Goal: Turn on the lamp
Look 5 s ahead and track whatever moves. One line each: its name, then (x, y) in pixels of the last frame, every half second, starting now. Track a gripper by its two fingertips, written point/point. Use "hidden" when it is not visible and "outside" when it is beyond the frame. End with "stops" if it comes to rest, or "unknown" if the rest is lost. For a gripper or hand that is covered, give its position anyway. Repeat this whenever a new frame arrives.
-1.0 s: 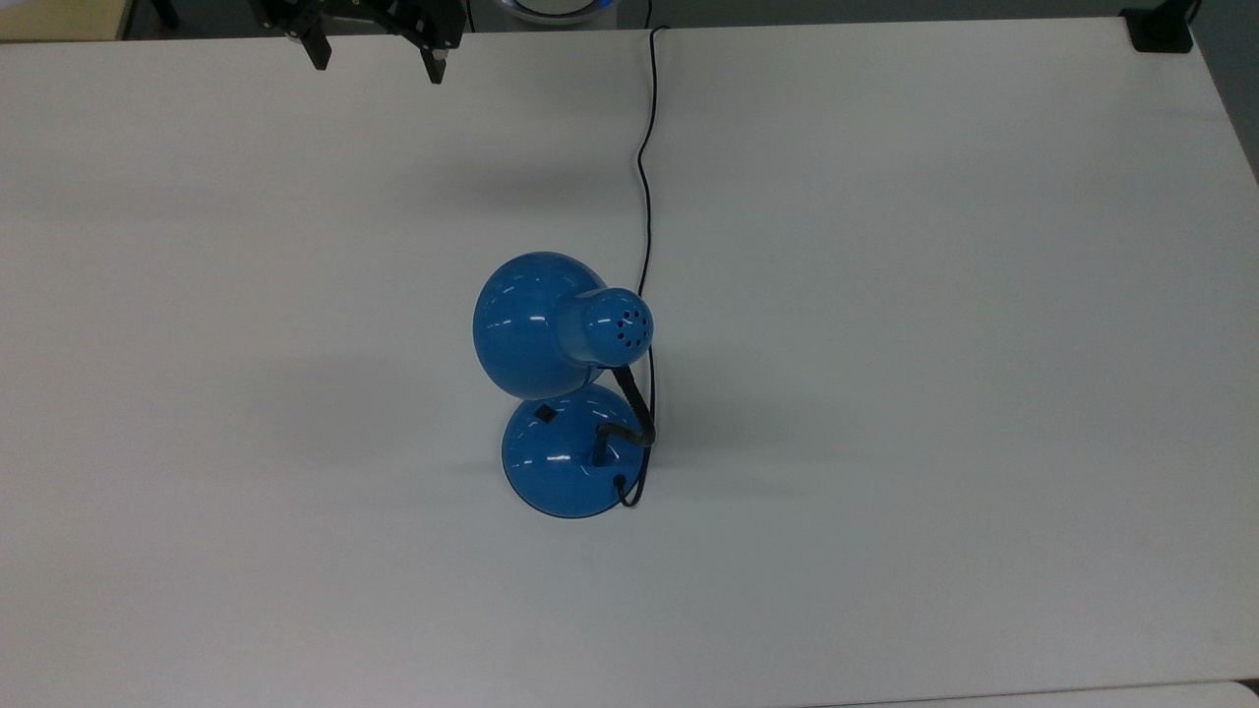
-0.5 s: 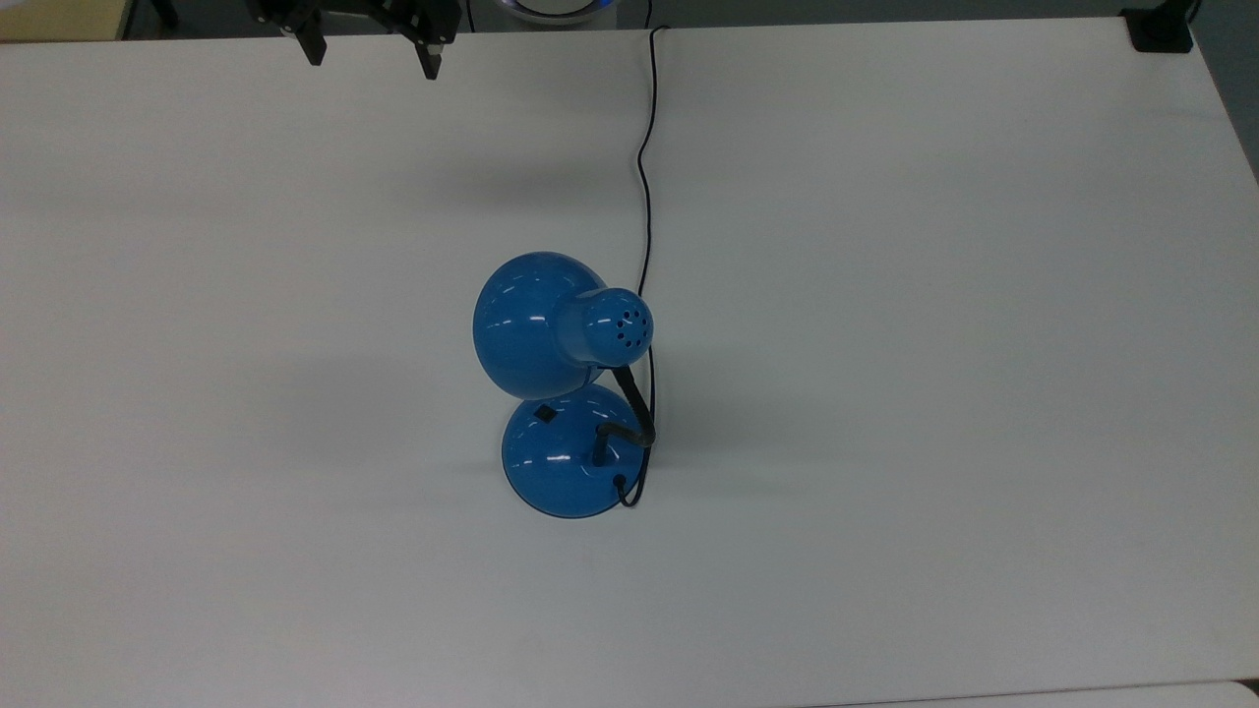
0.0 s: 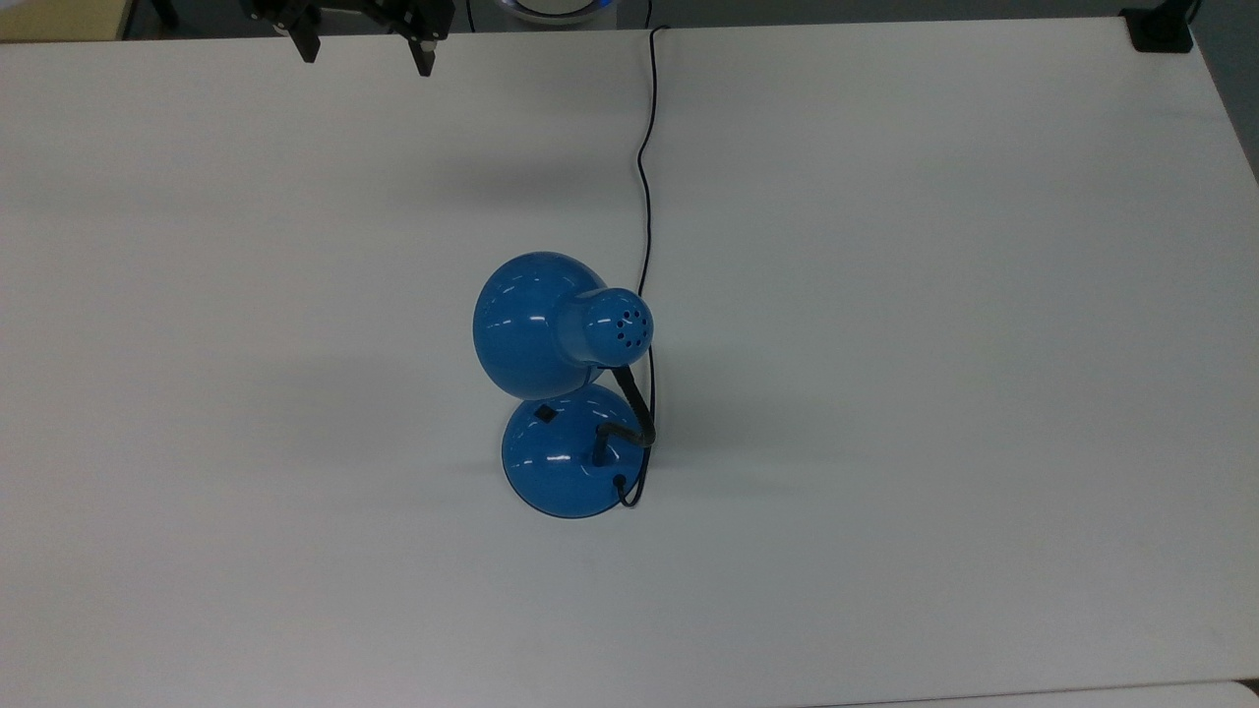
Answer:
black robot gripper: (309, 61)/(425, 75) (341, 74)/(420, 81) (409, 106)/(421, 105) (441, 200)/(453, 196) (483, 288)/(495, 282) (524, 363)/(536, 357) (539, 418)/(550, 412) (547, 423)/(559, 417) (555, 423)/(567, 417) (551, 423)/(563, 417) (544, 423)/(556, 417)

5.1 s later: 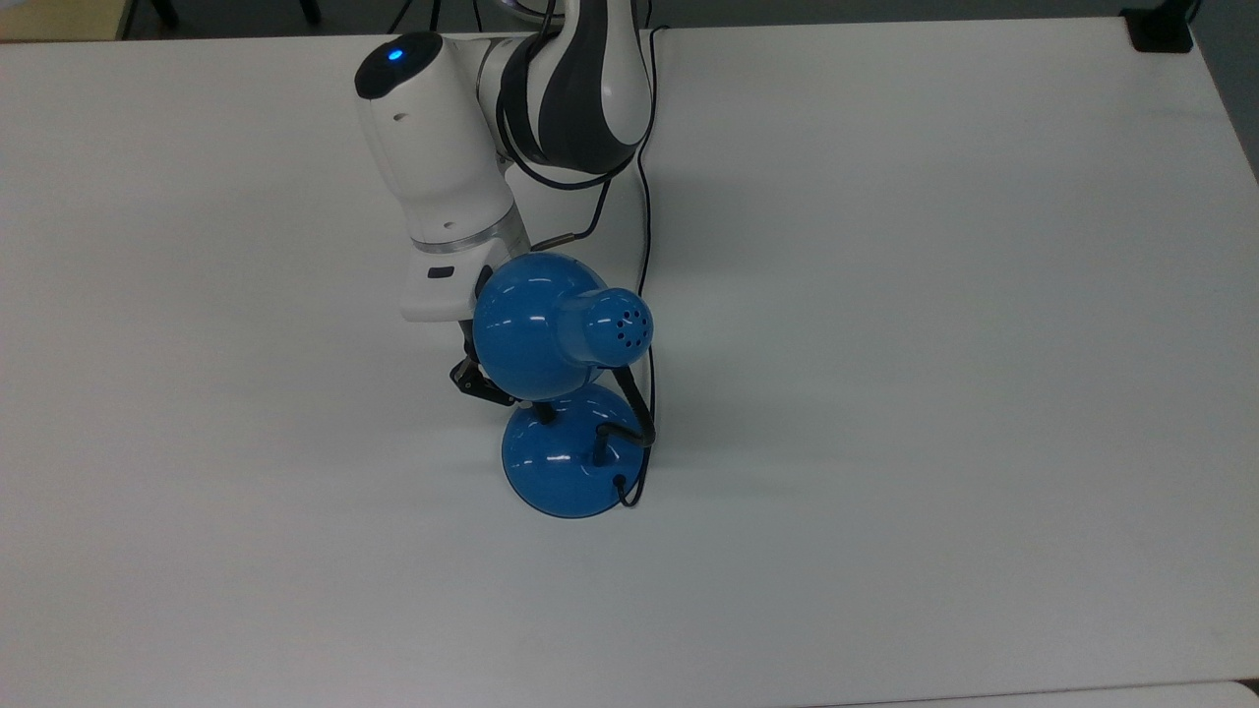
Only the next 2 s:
black robot gripper: (543, 423)/(555, 417) (551, 423)/(563, 417) (559, 425)/(571, 419) (541, 395)/(553, 389) (511, 350)/(523, 344)

